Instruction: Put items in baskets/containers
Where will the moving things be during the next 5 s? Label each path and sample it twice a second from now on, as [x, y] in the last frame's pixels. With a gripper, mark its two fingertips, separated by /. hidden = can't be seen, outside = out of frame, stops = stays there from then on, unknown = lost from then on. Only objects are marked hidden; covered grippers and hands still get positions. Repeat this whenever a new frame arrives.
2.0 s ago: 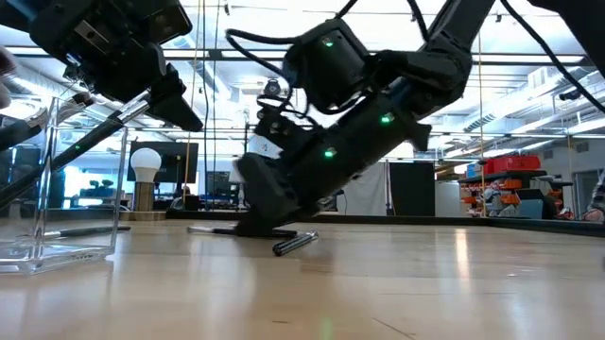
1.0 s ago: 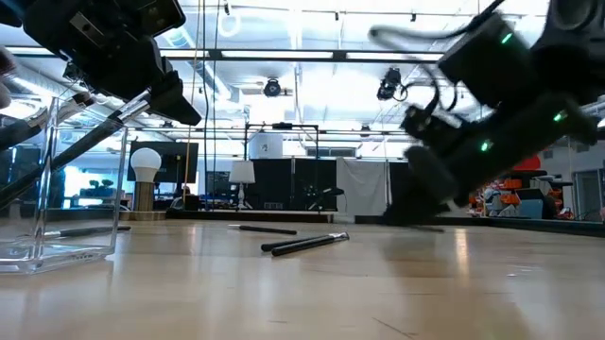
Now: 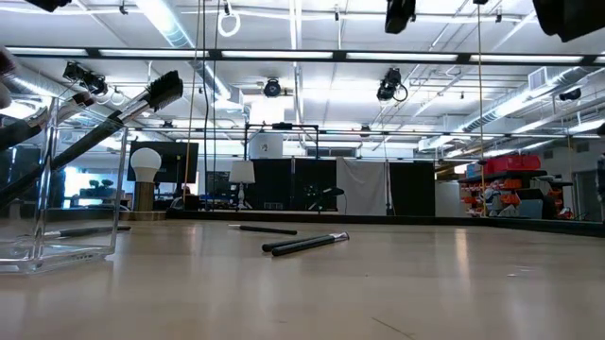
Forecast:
robot's left gripper: outside outside outside outside outside outside [15, 47]/[9, 43] [111, 88]/[94, 71] [208, 34]/[199, 23] [270, 72]/[265, 72] [289, 117]/[282, 118]
robot's right gripper: outside outside outside outside outside outside outside outside/[327, 12] [422, 61]/[424, 80] outside outside

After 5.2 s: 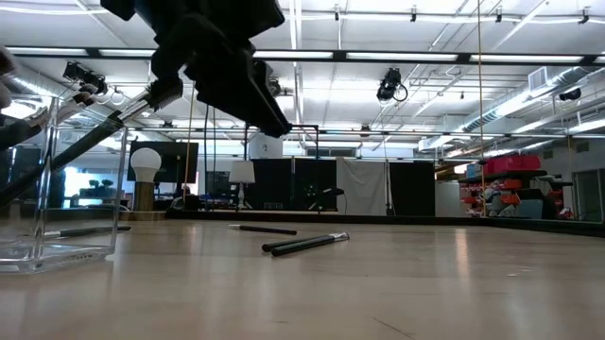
robot's right gripper: outside outside outside outside outside outside outside outside outside [558, 205]/[555, 206] outside

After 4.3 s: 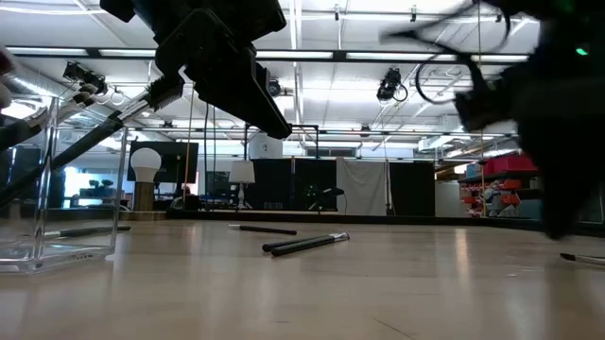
robot's left gripper: [289, 133]/[284, 133] [284, 133]/[278, 133] [289, 126]/[284, 124] [294, 120]/[290, 117] [293, 121]/[290, 116] [292, 119]/[288, 115] [311, 87]/[301, 79] [323, 56]/[305, 46] outside outside outside
robot's right gripper: [562, 241]/[562, 236] outside outside outside outside outside [547, 224]/[547, 224] [444, 8]/[444, 10] outside outside outside

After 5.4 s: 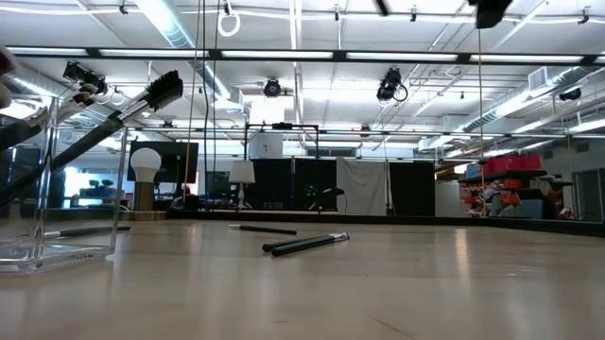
small-tipped makeup brush: [379, 3] hidden hidden hidden hidden [28, 126] stops
robot's left gripper: outside outside outside outside outside outside [122, 48]/[127, 43] [189, 122]/[197, 124] [198, 162]/[211, 160] [192, 164]/[203, 161] [190, 158]/[200, 154]
robot's right gripper: outside [347, 17]/[361, 27] [310, 46]/[322, 49] [305, 55]/[317, 52] [303, 52]/[315, 49] [304, 61]/[316, 58] [334, 43]/[347, 43] [304, 126]/[310, 135] [253, 195]/[268, 199] [249, 235]/[261, 232] [267, 252]/[268, 252]

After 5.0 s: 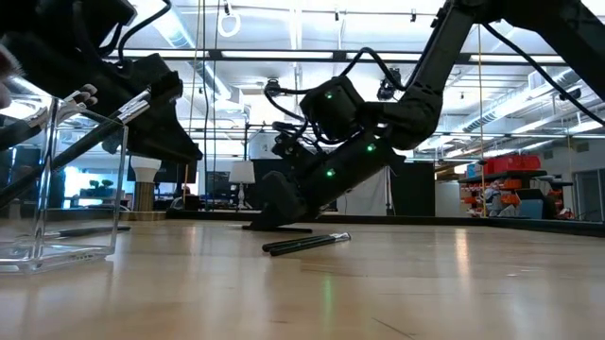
thin black makeup brush: [271, 229] [325, 145] [322, 55] [306, 17] [306, 16] [300, 11] hidden hidden hidden [68, 146] [65, 150]
robot's left gripper: [190, 158]/[200, 154] [200, 143]/[208, 138] [273, 67]/[272, 52] [315, 23]/[316, 6] [312, 4]/[312, 1] outside outside [104, 16]/[100, 11] [126, 46]/[123, 41] [141, 92]/[124, 62] [117, 122]/[114, 115]
robot's right gripper: [267, 252]/[268, 252] [321, 186]/[321, 186] [326, 47]/[325, 48] [321, 33]/[321, 33] [322, 33]/[321, 35] [357, 57]/[345, 78] [377, 47]/[359, 73] [381, 41]/[363, 67] [380, 43]/[362, 68] [381, 49]/[362, 74] [382, 60]/[363, 83]

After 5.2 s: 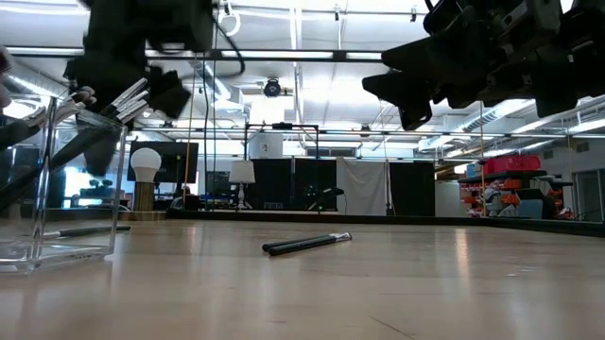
black makeup brush with long silver ferrule: [26, 130] [26, 130] [26, 130] [26, 130] [26, 130] [25, 129] [15, 118] [5, 96] [1, 77] [0, 63] [0, 61]
small-tipped makeup brush: [26, 127] [26, 127] [26, 127] [26, 127] [26, 127] [25, 125] [15, 114] [5, 92] [1, 81] hidden hidden
thin black makeup brush: [64, 151] [64, 151] [64, 151] [64, 151] [64, 151] [63, 150] [53, 146] [35, 139] [21, 131] [14, 122] [12, 119]
slim black eyeshadow brush: [79, 231] [77, 231] [116, 225] [155, 223] [113, 234] [76, 243] [65, 246] [66, 246] [63, 246] [75, 243] [96, 240]
clear acrylic container: [52, 184] [52, 184] [52, 184] [52, 184] [52, 184] [50, 184] [41, 183] [28, 181] [17, 179] [11, 177] [9, 177]
robot's left gripper: [100, 176]/[98, 173] [109, 229]/[118, 230] [138, 227]/[139, 227] [256, 208]/[256, 208] [298, 205]/[298, 205] [217, 176]/[217, 176] [126, 222]/[112, 223] [122, 223]/[79, 225] [128, 231]/[80, 237] [130, 240]/[84, 250] [142, 251]/[126, 257]
robot's right gripper: [382, 62]/[364, 85] [382, 62]/[364, 85] [382, 61]/[364, 84] [382, 62]/[364, 85] [385, 81]/[367, 103] [388, 95]/[370, 116] [385, 88]/[368, 110] [371, 85]/[360, 105] stops

